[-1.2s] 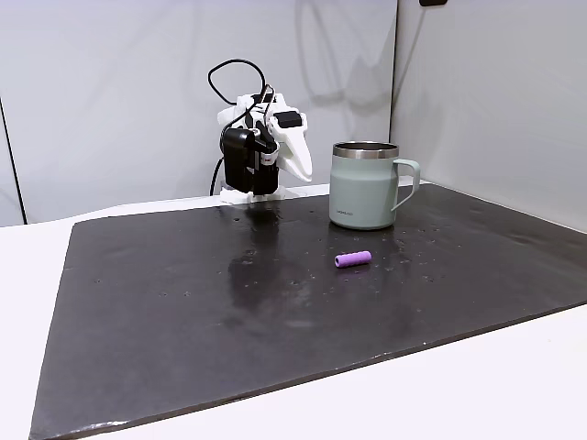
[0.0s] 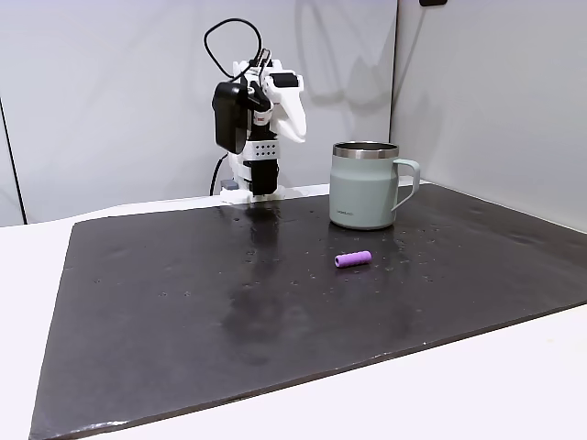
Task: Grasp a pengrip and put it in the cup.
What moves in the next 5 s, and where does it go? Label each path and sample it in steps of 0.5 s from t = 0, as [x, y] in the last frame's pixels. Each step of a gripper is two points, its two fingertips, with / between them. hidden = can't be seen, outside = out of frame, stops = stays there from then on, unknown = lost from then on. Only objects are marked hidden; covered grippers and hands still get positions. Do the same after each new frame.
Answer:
purple pen grip: [353, 259] [353, 259] [353, 259] [353, 259] [353, 259] [354, 261] [354, 260] [344, 188] [342, 109] [359, 93] [373, 104]
white robot gripper: [302, 142]/[304, 135] [318, 135]/[327, 117] [329, 152]/[343, 133] [338, 192]/[354, 184] [346, 232]/[364, 235] [352, 257]/[366, 263] [351, 258]/[359, 262] [341, 187]/[348, 189] [337, 108]/[345, 109] [354, 93]/[364, 92] [365, 108]/[381, 104]

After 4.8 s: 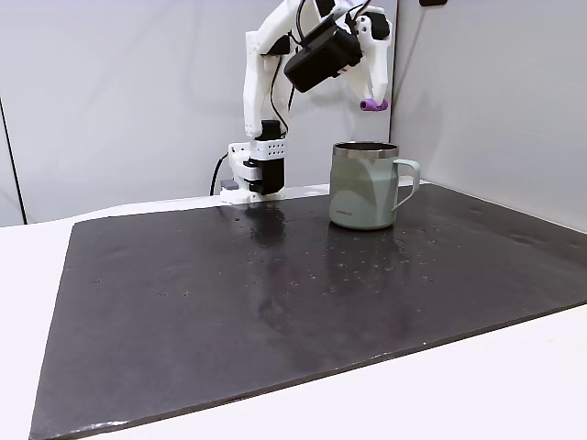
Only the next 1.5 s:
white robot gripper: [368, 105]/[379, 104] [363, 111]/[384, 104] [357, 116]/[390, 104] [354, 119]/[393, 104]

